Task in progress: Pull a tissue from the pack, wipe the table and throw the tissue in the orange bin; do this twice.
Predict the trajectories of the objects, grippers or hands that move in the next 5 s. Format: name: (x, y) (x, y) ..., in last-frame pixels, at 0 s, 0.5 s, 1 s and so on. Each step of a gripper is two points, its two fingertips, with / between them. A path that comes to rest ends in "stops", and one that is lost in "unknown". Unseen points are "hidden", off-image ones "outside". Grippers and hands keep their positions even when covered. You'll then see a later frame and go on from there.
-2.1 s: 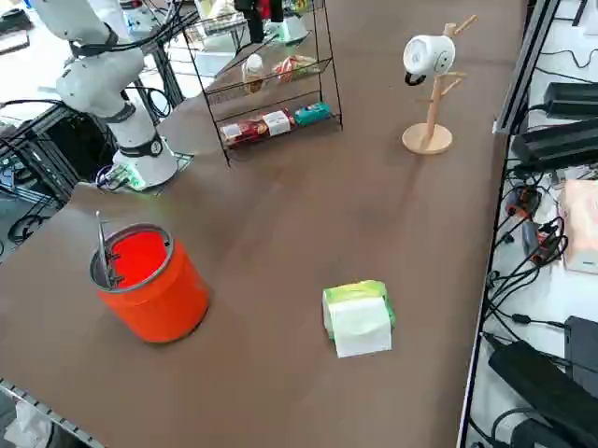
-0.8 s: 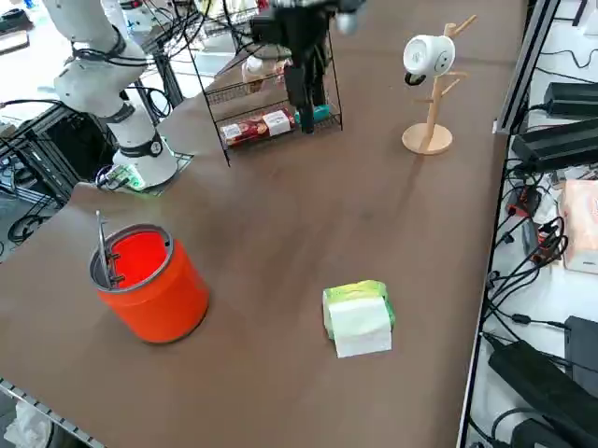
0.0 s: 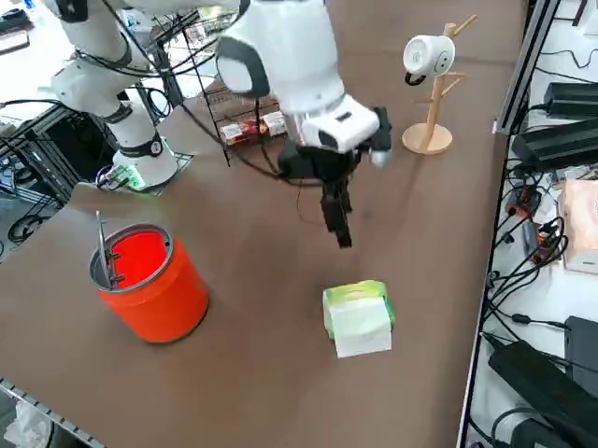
gripper: (345, 244)/(346, 211) (365, 305)/(358, 270) (368, 331)/(361, 296) (366, 334)/(359, 299) (367, 332)/(361, 299) (365, 332)/(360, 303) (364, 329)/(360, 309) (363, 328)/(360, 308) (362, 327)/(359, 309) (360, 325)/(358, 313) (357, 316)/(357, 316)

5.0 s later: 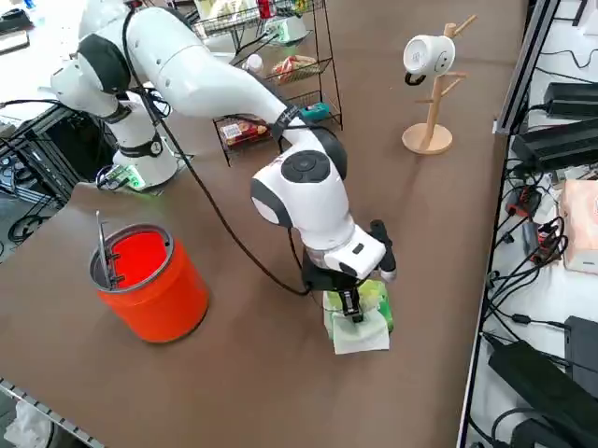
white tissue: (360, 332) (357, 322) (354, 311) (350, 291) (342, 258) (334, 223) (325, 189) (306, 148) (292, 149) (279, 150) (272, 152)
gripper: (357, 316)/(357, 316) (356, 308)/(356, 307) (354, 299)/(354, 299) (346, 270)/(346, 269) (342, 242)/(342, 241) (335, 199)/(335, 199) (330, 150)/(330, 150) (314, 114)/(314, 114) (291, 112)/(292, 112) (277, 123)/(277, 123) (279, 129)/(279, 129)

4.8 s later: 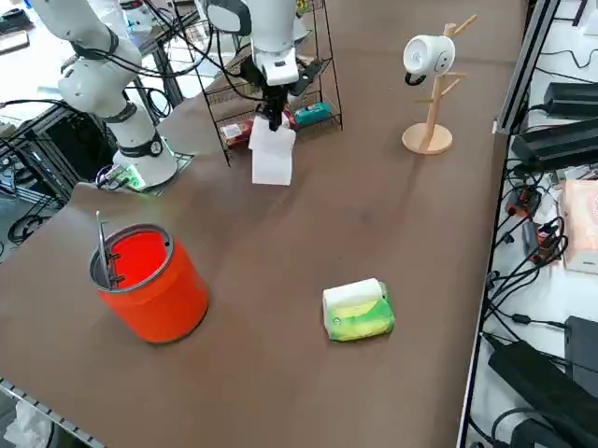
white tissue: (272, 150) (273, 154) (274, 158) (274, 164) (273, 172) stops
gripper: (276, 128)/(277, 127) (282, 129)/(282, 128) (278, 143)/(278, 142) (272, 153)/(272, 153) (270, 172)/(270, 172) (275, 172)/(275, 171) (283, 165)/(283, 165) (285, 164)/(286, 164) (286, 165)/(286, 165) (279, 176)/(279, 176) (276, 177)/(276, 177)

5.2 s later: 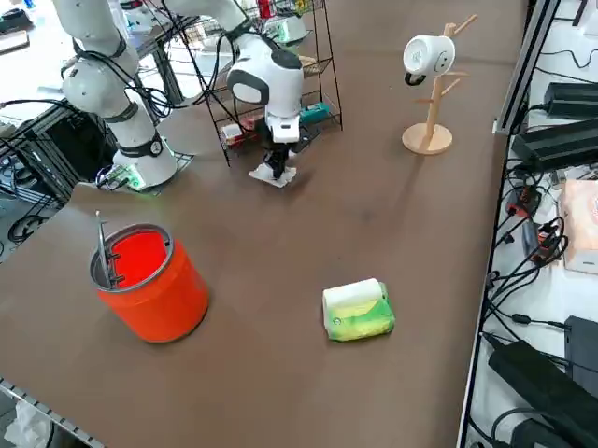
white tissue: (273, 175) (269, 169) (266, 164) (262, 158) (252, 153) (234, 151) (195, 157) (156, 162) (134, 177) (130, 200) (133, 217)
gripper: (279, 175)/(280, 175) (290, 173)/(290, 173) (275, 163)/(275, 163) (266, 146)/(267, 146) (256, 133)/(256, 133) (232, 127)/(232, 127) (195, 125)/(195, 125) (151, 126)/(152, 126) (129, 135)/(129, 135) (127, 166)/(128, 165) (126, 188)/(126, 188)

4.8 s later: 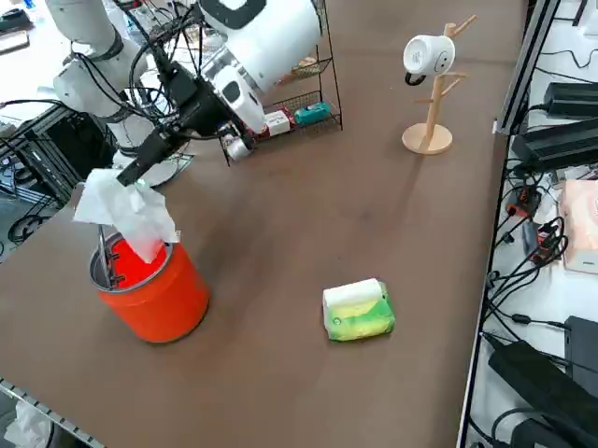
white tissue: (128, 212) (138, 221) (143, 231) (143, 240) (143, 249) (144, 255) (145, 257) stops
gripper: (125, 180)/(126, 180) (137, 196)/(137, 196) (152, 212)/(152, 212) (146, 227)/(146, 227) (143, 235)/(144, 235) (142, 242)/(150, 231) (140, 243)/(156, 220) (152, 231)/(165, 212) (176, 227)/(183, 215) (186, 232)/(188, 227) (168, 243)/(171, 237)

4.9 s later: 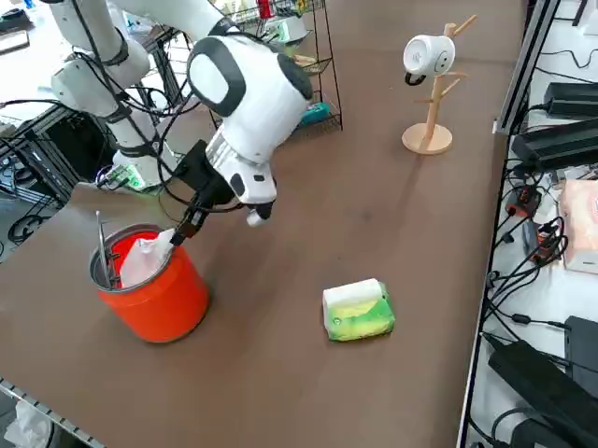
white tissue: (146, 259) (149, 265) (152, 272) stops
white tissue: (352, 294) (352, 294) (352, 294) (352, 294) (352, 294) (352, 294) (352, 294) (352, 294) (352, 293) (353, 289) (329, 245)
gripper: (175, 240)/(178, 235) (148, 243)/(153, 236) (181, 232)/(186, 221) (286, 258)/(284, 241) (336, 287)/(328, 271) (359, 289)/(348, 276) (361, 298)/(348, 286) (358, 301)/(347, 290) (355, 299)/(352, 296) (353, 290)/(353, 289) (333, 255)/(332, 254)

